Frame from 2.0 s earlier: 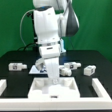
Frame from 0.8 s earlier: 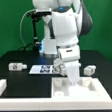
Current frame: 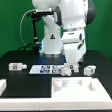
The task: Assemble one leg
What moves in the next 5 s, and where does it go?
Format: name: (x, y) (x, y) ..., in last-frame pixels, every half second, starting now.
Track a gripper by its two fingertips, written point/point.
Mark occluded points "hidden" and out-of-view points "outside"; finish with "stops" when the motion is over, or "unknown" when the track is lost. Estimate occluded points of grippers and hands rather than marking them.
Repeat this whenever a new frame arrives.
white threaded table leg: (90, 70) (90, 70) (90, 70) (90, 70) (90, 70) (90, 70) (90, 70) (90, 70) (90, 70) (89, 69) (88, 63)
gripper: (78, 71)/(81, 66) (78, 71)/(82, 66) (78, 67)/(91, 63) (77, 67)/(92, 64) (78, 66)/(92, 66) (78, 64)/(92, 65) (84, 64)/(97, 65) (83, 65)/(96, 66) (83, 68)/(96, 70) (87, 69)/(93, 70) (84, 60)/(89, 60)

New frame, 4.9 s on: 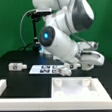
white threaded table leg: (88, 65) (86, 53) (81, 56) (81, 56) (83, 61) (88, 65) (91, 68) (92, 69) (94, 79) (94, 81) (93, 84)
gripper: (84, 64)/(90, 65) (82, 51)/(88, 50) (77, 52)/(84, 51) (76, 52)/(84, 50) (79, 57)/(87, 55) (82, 59)/(90, 57) (85, 62)/(94, 60) (86, 64)/(95, 63) (88, 73)/(97, 71) (88, 75)/(96, 74) (88, 78)/(96, 77)

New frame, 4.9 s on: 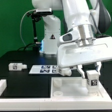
gripper: (87, 78)/(96, 76) (89, 78)/(97, 76) (86, 78)/(102, 75) (84, 78)/(104, 72) (83, 78)/(102, 72) (82, 80)/(102, 74) (85, 79)/(97, 76) (87, 78)/(96, 77) (89, 76)/(95, 78) (90, 75)/(99, 77) (85, 76)/(106, 75)

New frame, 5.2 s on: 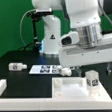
gripper: (85, 77)/(106, 74) (89, 78)/(101, 75) (90, 77)/(99, 77) (95, 76)/(100, 78) (85, 75)/(101, 76) (81, 77)/(101, 75) (86, 77)/(100, 75) (90, 76)/(99, 76) (94, 75)/(99, 77) (86, 75)/(104, 76) (84, 77)/(104, 75)

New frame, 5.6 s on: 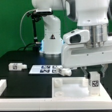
gripper: (90, 78)/(99, 76) (90, 77)/(99, 77) (90, 77)/(97, 79) (84, 78)/(103, 78) (84, 80)/(104, 77) (89, 80)/(101, 78) (90, 80)/(99, 79) (90, 79)/(97, 81) (90, 78)/(98, 81) (84, 78)/(105, 78) (84, 80)/(104, 78)

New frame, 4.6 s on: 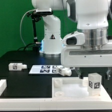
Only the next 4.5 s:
gripper: (84, 78)/(105, 78) (86, 80)/(103, 78) (90, 79)/(100, 79) (96, 78)/(102, 81) (97, 79)/(102, 81) (86, 79)/(106, 81) (84, 81)/(104, 79) (88, 81)/(100, 79) (90, 80)/(99, 80) (92, 79)/(98, 81)

